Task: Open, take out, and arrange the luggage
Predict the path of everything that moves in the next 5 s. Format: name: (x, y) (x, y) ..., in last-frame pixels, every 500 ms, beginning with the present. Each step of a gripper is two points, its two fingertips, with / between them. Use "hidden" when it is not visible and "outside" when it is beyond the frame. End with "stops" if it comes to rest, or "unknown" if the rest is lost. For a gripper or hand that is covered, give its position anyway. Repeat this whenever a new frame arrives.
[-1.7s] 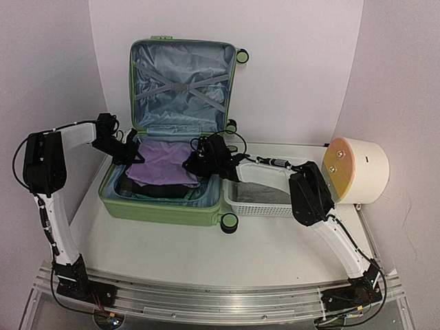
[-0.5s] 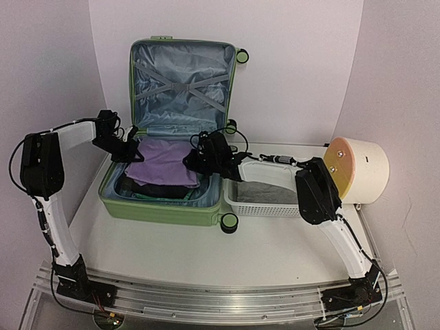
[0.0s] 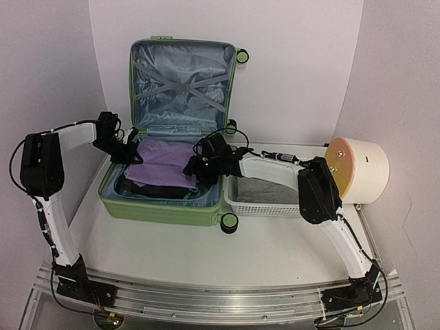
purple folded garment: (162, 164) (161, 164) (160, 164) (162, 155) (164, 144) (219, 156) (264, 166) (269, 173) (270, 184) stops
robot's left gripper: (139, 162)/(140, 162) (138, 163)/(140, 162) (137, 162)/(139, 162) (139, 156)/(139, 156) (142, 135)/(142, 135) (194, 120)/(194, 120) (249, 161)/(249, 161) (248, 156)/(248, 156) (238, 172)/(247, 176) (249, 154)/(251, 156) (245, 183)/(246, 184)
robot's right gripper: (184, 173)/(197, 179) (183, 174)/(187, 177) (181, 170)/(181, 170) (181, 164)/(181, 165) (190, 140)/(190, 141) (244, 128)/(244, 128) (295, 164)/(295, 164) (298, 167)/(298, 168) (298, 179)/(308, 182) (296, 172)/(296, 172) (297, 194)/(297, 194)

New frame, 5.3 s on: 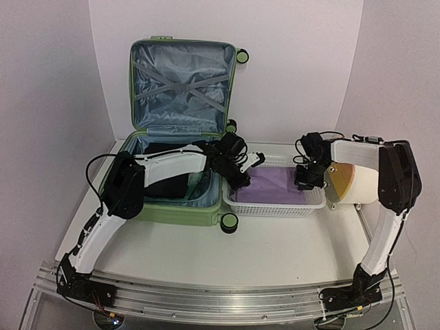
black folded garment: (163, 171) (163, 171) (163, 171) (163, 171) (163, 171) (163, 171) (162, 168) (163, 168) (165, 166) (168, 156) (171, 146)
robot's left gripper: (245, 183)/(246, 184) (225, 133)/(228, 136) (177, 139)/(182, 141) (141, 148)/(154, 148) (136, 166)/(149, 162) (144, 172)/(151, 169) (146, 171)/(153, 169) (148, 169)/(154, 167) (152, 165)/(154, 164) (154, 151)/(156, 150) (156, 142)/(157, 141)
robot's right gripper: (300, 188)/(300, 188) (261, 160)/(261, 160) (242, 189)/(242, 189) (221, 144)/(230, 148) (183, 168)/(195, 174) (179, 170)/(190, 177) (174, 161)/(179, 167) (175, 159)/(178, 163) (174, 164)/(183, 169) (179, 155)/(191, 158) (185, 153)/(186, 153)

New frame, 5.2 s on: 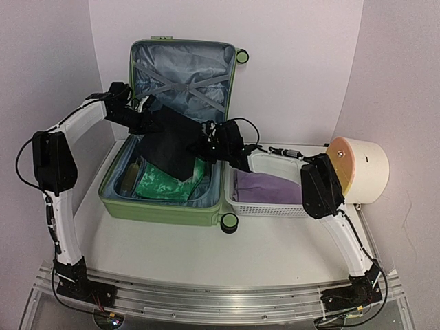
black folded garment: (173, 142) (195, 131) (246, 158) (258, 167) (265, 173) (271, 179) (272, 181) stops
robot's left gripper: (161, 131)/(163, 130) (188, 117)/(190, 116) (244, 142)/(245, 144) (267, 160)/(268, 162) (266, 158)/(269, 167) (261, 136)/(270, 156) (262, 164)/(265, 173) (258, 187)/(260, 199) (254, 148)/(257, 160) (247, 161)/(252, 170) (213, 113)/(226, 127)
robot's right gripper: (187, 150)/(188, 150) (211, 138)/(212, 138) (258, 158)/(258, 159) (269, 179)/(269, 180) (265, 187)/(269, 194) (267, 170)/(277, 180) (283, 175)/(283, 175) (290, 190)/(290, 190) (287, 157)/(287, 157) (289, 166)/(289, 166) (233, 116)/(247, 123)

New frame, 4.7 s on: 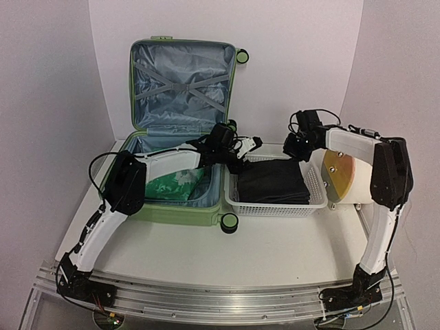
green tie-dye garment: (171, 175) (171, 175) (171, 174) (170, 174) (169, 169) (168, 158) (170, 141) (227, 133) (266, 162) (276, 166) (275, 172)
robot's left gripper: (244, 154)/(250, 167) (170, 108)/(186, 115) (143, 163)/(160, 163) (148, 173)/(160, 172) (156, 171)/(157, 170) (153, 160)/(155, 160) (155, 136)/(157, 136) (216, 122)/(217, 124) (264, 150)/(265, 153) (271, 151)/(272, 153) (269, 140)/(277, 160)
robot's right gripper: (283, 152)/(289, 155) (204, 123)/(219, 130) (186, 171)/(200, 174) (190, 173)/(206, 176) (188, 170)/(190, 171) (187, 162)/(187, 162) (189, 139)/(190, 140) (238, 133)/(239, 134) (276, 178)/(276, 179) (279, 178)/(279, 179) (273, 180)/(277, 195)

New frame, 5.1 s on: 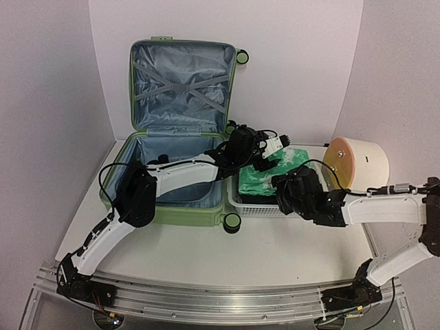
black folded garment: (274, 182) (274, 182) (274, 182) (274, 182) (274, 182) (274, 182) (272, 177) (274, 169) (277, 158) (278, 145) (275, 140)
green tie-dye garment: (274, 173) (275, 176) (275, 176) (275, 177) (275, 176) (275, 175) (273, 170) (275, 162) (276, 151) (278, 140) (275, 135)
white plastic basket: (277, 186) (277, 186) (277, 186) (277, 186) (277, 186) (277, 186) (276, 182) (277, 174) (280, 163) (280, 152) (277, 146)
robot's left gripper: (268, 140)/(277, 160) (265, 153)/(269, 168) (257, 183)/(259, 194) (255, 185)/(256, 199) (235, 152)/(239, 169) (187, 205)/(180, 223) (179, 210)/(177, 215) stops
robot's right gripper: (273, 178)/(278, 193) (295, 154)/(306, 166) (290, 177)/(297, 181) (294, 161)/(303, 165) (271, 181)/(282, 173) (276, 220)/(278, 202) (277, 205)/(277, 203) (277, 195)/(277, 193) (281, 180)/(281, 178) (281, 166)/(281, 164) (281, 161)/(281, 159)

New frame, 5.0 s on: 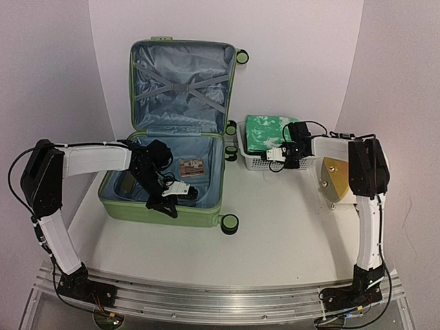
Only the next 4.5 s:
robot's left gripper: (176, 210)/(175, 215) (177, 209)/(174, 216) (175, 202)/(171, 216) (177, 187)/(172, 207) (182, 181)/(178, 200) stops
robot's right gripper: (281, 161)/(281, 159) (283, 163)/(284, 151) (281, 140)/(291, 119) (319, 142)/(332, 123) (334, 159)/(338, 141) (338, 162)/(341, 150) (338, 155)/(339, 151) (335, 154)/(335, 152) (333, 155)/(335, 147) (340, 157)/(342, 151)

